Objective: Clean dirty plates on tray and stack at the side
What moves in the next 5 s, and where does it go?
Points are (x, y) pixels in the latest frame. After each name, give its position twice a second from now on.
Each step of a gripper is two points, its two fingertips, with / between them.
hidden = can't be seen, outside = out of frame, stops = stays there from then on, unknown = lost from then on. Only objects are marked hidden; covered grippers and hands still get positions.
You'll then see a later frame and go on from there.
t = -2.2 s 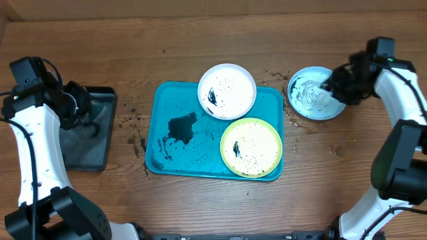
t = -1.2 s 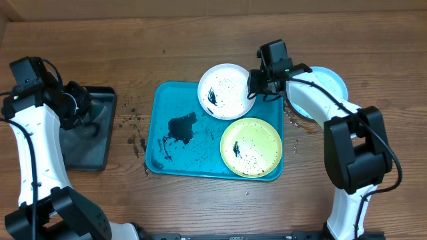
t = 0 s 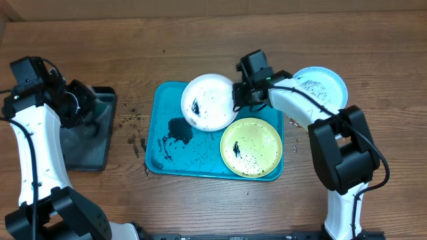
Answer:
white plate: (209, 102) (190, 121) (192, 116) (193, 114) (193, 114) (192, 115) (189, 114) (185, 113) (182, 112) (187, 101) (197, 93)
dark green sponge: (97, 108) (155, 92) (178, 105) (193, 113) (195, 115) (198, 116) (168, 119) (130, 121) (92, 124) (82, 129) (83, 133)
robot's left gripper: (94, 103)/(94, 103) (148, 92)/(148, 92) (189, 103)/(189, 103) (192, 109)/(192, 109) (166, 113)/(166, 113) (198, 106)/(198, 106) (172, 114)/(172, 114) (136, 90)/(137, 90) (79, 115)/(79, 114) (73, 128)/(73, 128) (71, 134)/(79, 117)
robot's right gripper: (237, 98)/(237, 98) (219, 116)/(219, 116) (224, 116)/(224, 116) (223, 116)/(223, 116) (222, 117)/(222, 117) (222, 117)/(222, 117) (222, 117)/(222, 117) (219, 112)/(219, 112) (215, 89)/(215, 89) (217, 88)/(217, 88) (218, 85)/(218, 85)

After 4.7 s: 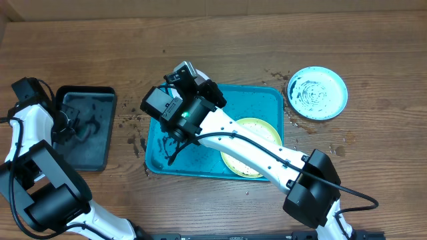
white plate: (191, 95) (202, 91) (205, 83) (204, 83) (203, 95) (254, 89) (323, 73) (320, 87) (318, 93) stops
robot's left gripper: (72, 130)/(74, 126) (74, 130)/(82, 109) (79, 130)/(90, 102) stops
robot's right gripper: (217, 86)/(217, 86) (219, 81)/(219, 81) (219, 70)/(219, 70) (217, 65)/(217, 65) (205, 95)/(205, 95) (286, 60)/(286, 60) (356, 94)/(356, 94) (325, 92)/(336, 98) (266, 116)/(281, 111) (270, 127)/(281, 123) (272, 139)/(280, 136)

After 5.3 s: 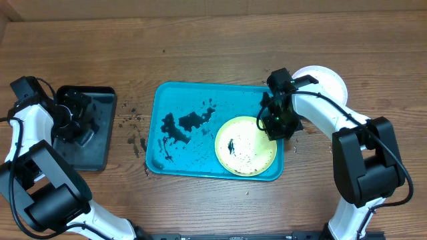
yellow-green plate: (246, 146) (224, 133) (214, 123) (217, 121) stops
dark green sponge: (84, 135) (84, 135) (79, 138) (72, 142) (73, 139) (75, 131) (77, 122) (82, 123) (87, 126) stops
robot's left gripper: (80, 130)/(90, 102) (97, 120)/(105, 95) (72, 143)/(87, 115) (65, 136)/(80, 112) (59, 138)/(79, 124) (71, 138)/(77, 134) (77, 115)/(77, 115) (83, 124)/(91, 117) (81, 131)/(93, 119) (86, 132)/(100, 120) (94, 127)/(96, 125)
robot's right gripper: (274, 138)/(274, 138) (242, 127)/(242, 127) (246, 122)/(246, 122) stops

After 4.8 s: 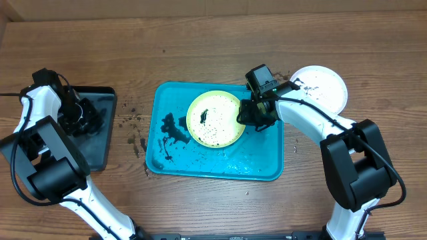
yellow-green plate: (216, 119) (216, 119) (216, 119) (216, 119) (216, 119) (216, 119) (215, 119) (214, 118) (207, 123) (200, 132) (207, 126)
dark green sponge: (91, 125) (89, 125) (89, 124) (88, 124) (87, 122) (83, 119) (79, 111) (77, 104) (97, 96) (143, 89) (185, 104)
robot's left gripper: (90, 130)/(101, 121) (94, 126)/(95, 126) (75, 121)/(95, 102) (80, 112)/(82, 110) (78, 135)/(100, 114) (90, 126)/(90, 126) (79, 113)/(79, 113) (86, 120)/(86, 120) (92, 103)/(92, 103) (160, 95)/(161, 95) (208, 110)/(208, 110)
robot's right gripper: (246, 120)/(246, 120) (246, 120)/(246, 120) (246, 120)/(246, 120) (246, 120)/(246, 120) (246, 120)/(246, 120) (246, 120)/(246, 120) (246, 120)/(246, 120) (245, 119)/(245, 119) (233, 125)/(233, 125) (233, 127)/(233, 127) (243, 123)/(243, 123)

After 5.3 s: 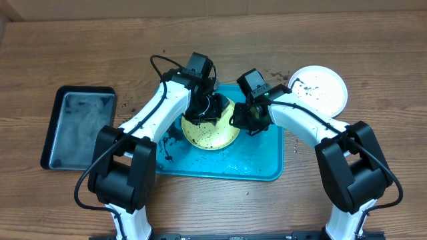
dark green sponge: (212, 115) (208, 122) (208, 121) (209, 121) (209, 121) (210, 120) (211, 120) (196, 114) (178, 106) (160, 99) (114, 111)
robot's left gripper: (214, 118)/(217, 117) (202, 114)/(225, 112) (201, 116)/(214, 116) (206, 112)/(214, 112) (215, 116)/(215, 116) (200, 115)/(200, 115) (203, 113)/(203, 113) (207, 122)/(208, 122) (185, 115)/(185, 115) (164, 90)/(164, 90) (100, 106)/(100, 105)

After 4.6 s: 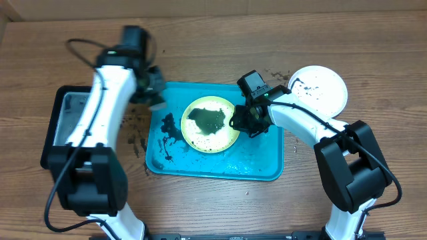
yellow-green plate: (210, 124) (210, 124) (210, 124) (211, 119) (215, 106) (221, 86) (222, 82) (219, 92) (225, 96) (272, 83) (326, 79)
dark green sponge: (156, 97) (108, 114) (90, 128) stops
robot's left gripper: (149, 93)/(150, 93) (91, 109)/(91, 109) (72, 127)/(87, 110) (69, 116)/(88, 91) stops
robot's right gripper: (240, 127)/(240, 127) (240, 126)/(240, 126) (240, 126)/(240, 126) (241, 123)/(241, 123) (245, 92)/(245, 92) (235, 78)/(235, 78) (235, 70)/(235, 70) (229, 87)/(229, 87) (232, 95)/(232, 95) (318, 84)/(318, 84) (353, 94)/(353, 94)

